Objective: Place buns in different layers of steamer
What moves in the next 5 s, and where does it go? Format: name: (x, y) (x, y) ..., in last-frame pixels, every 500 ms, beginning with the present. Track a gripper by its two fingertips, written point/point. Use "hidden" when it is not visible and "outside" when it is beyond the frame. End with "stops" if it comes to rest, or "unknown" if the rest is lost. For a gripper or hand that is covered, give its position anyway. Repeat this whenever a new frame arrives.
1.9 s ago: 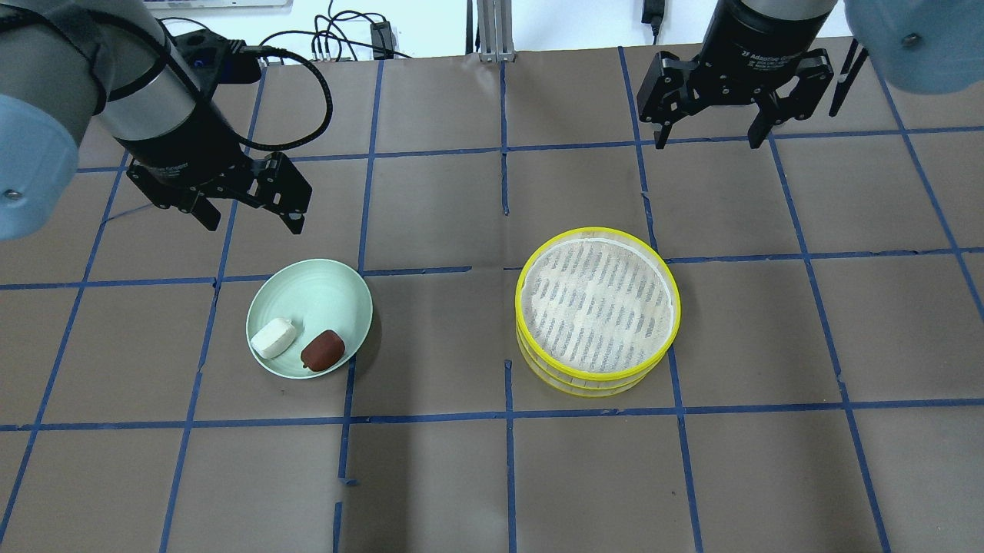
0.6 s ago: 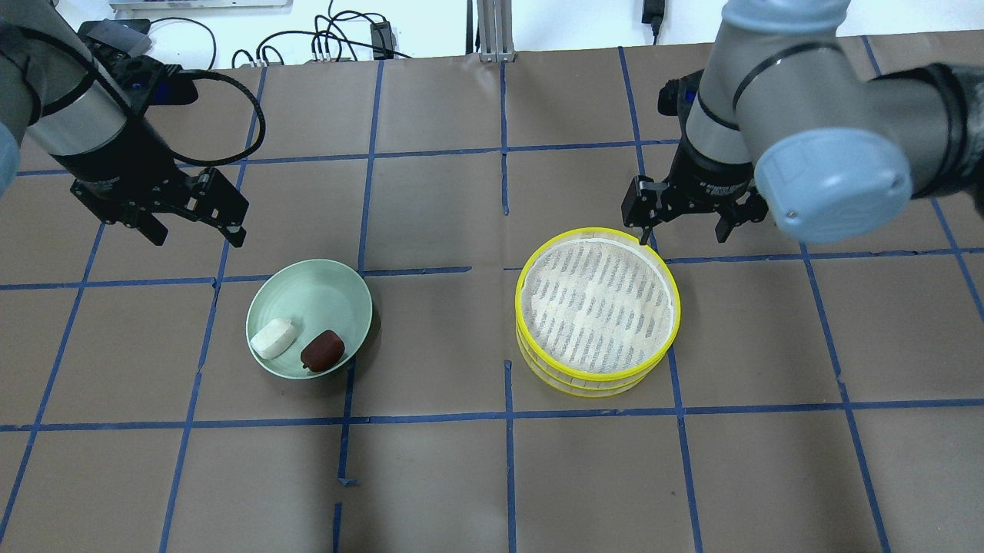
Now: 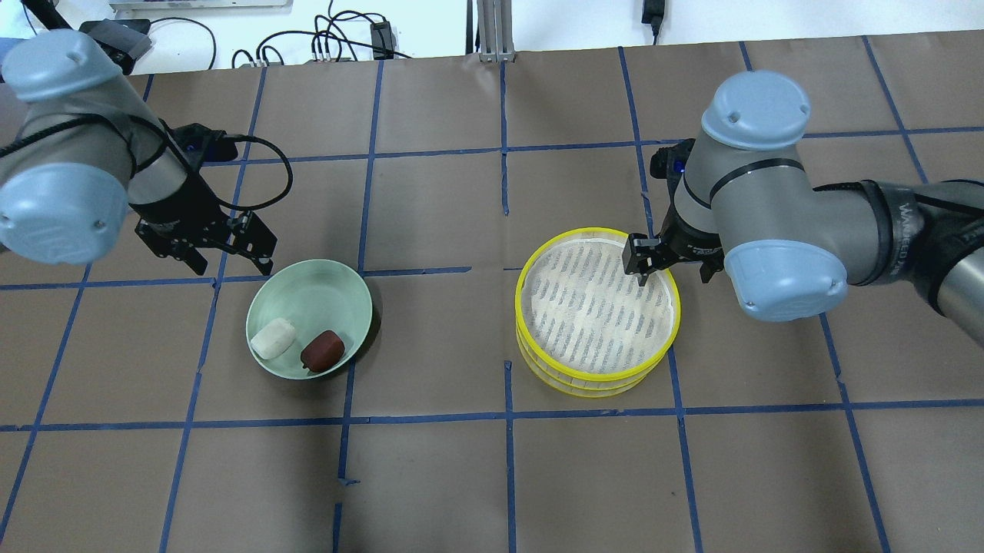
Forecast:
white bun: (274, 336) (273, 337) (272, 339) (271, 335) (271, 309) (351, 262) (455, 260) (534, 270) (570, 277) (607, 283) (620, 286)
yellow-rimmed steamer layer: (597, 306) (597, 306) (597, 305) (598, 295) (646, 269) (760, 269) (798, 274) (806, 277) (806, 278) (806, 279) (753, 272)
robot's left gripper: (205, 269)/(266, 269) (238, 318)/(292, 322) (251, 334)/(300, 341) (266, 335)/(287, 338) (269, 307)/(273, 308) (335, 255)/(340, 255) (448, 251)/(453, 250) (537, 271)/(541, 268) (564, 290)/(573, 285) (502, 262)/(558, 247) (314, 235)/(371, 232)
robot's right gripper: (646, 274)/(703, 273) (654, 288)/(701, 286) (667, 290)/(686, 290) (675, 288)/(680, 288) (718, 257)/(723, 257) (843, 249)/(848, 248) (880, 252)/(885, 251) (881, 254)/(886, 253) (880, 255)/(886, 254) (880, 256)/(886, 255) (848, 249)/(853, 248)

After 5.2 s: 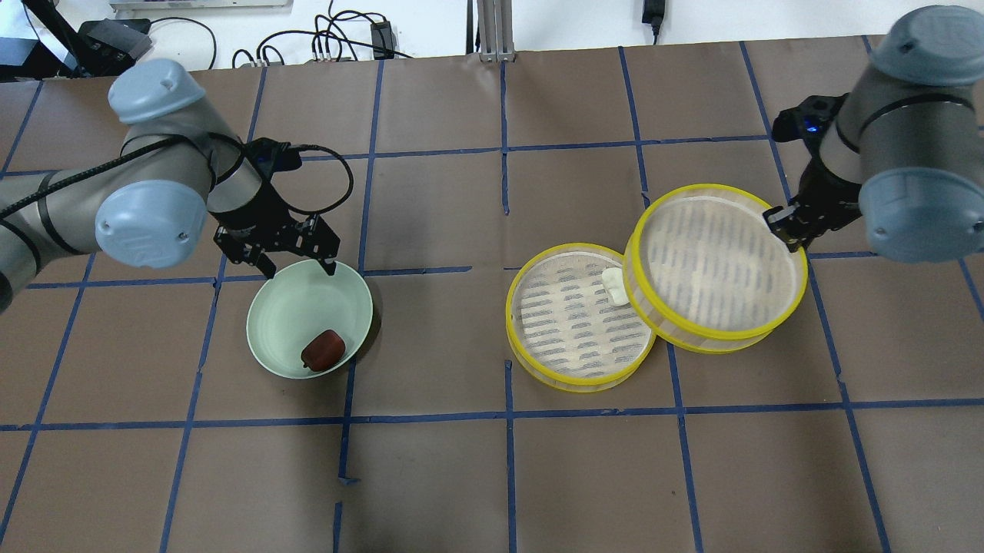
brown bun: (323, 350) (323, 350) (323, 350) (323, 350) (324, 340) (321, 298) (367, 241) (396, 241) (461, 241) (539, 241) (588, 251)
yellow-rimmed steamer layer: (715, 267) (616, 271) (592, 285) (589, 290) (589, 295) stops
robot's left gripper: (278, 275)/(333, 272) (283, 342)/(337, 330) (293, 355)/(345, 341) (306, 352)/(339, 343) (321, 339)/(327, 337) (320, 276)/(327, 274) (363, 235)/(368, 234) (387, 238)/(392, 236) (442, 234)/(447, 231) (546, 237)/(550, 233) (584, 253)/(600, 238)
robot's right gripper: (793, 244)/(799, 243) (694, 255)/(700, 254) (670, 269)/(676, 269) (666, 274)/(671, 274) (666, 279)/(672, 278) (667, 282)/(672, 281) (666, 286)/(674, 284) (656, 281)/(698, 274) (668, 215)/(744, 207) (680, 146)/(764, 144) (685, 150)/(769, 147)

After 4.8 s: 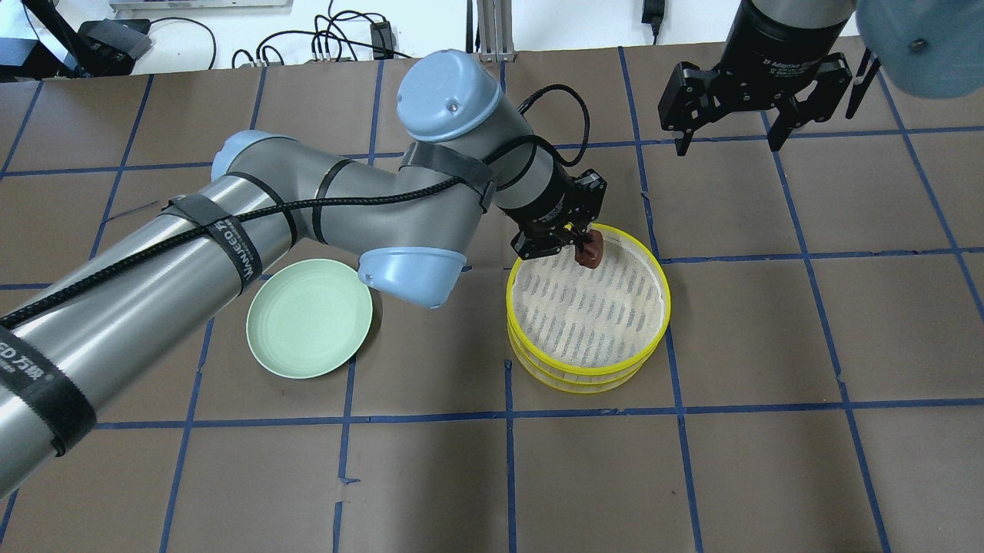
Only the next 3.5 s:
robot's left gripper: (586, 245)/(590, 241) (567, 266)/(609, 228) (509, 258)/(568, 229) (358, 218)/(423, 205) (202, 240)/(282, 223) (187, 259)/(271, 243) (209, 250)/(291, 237) (213, 243)/(294, 231)

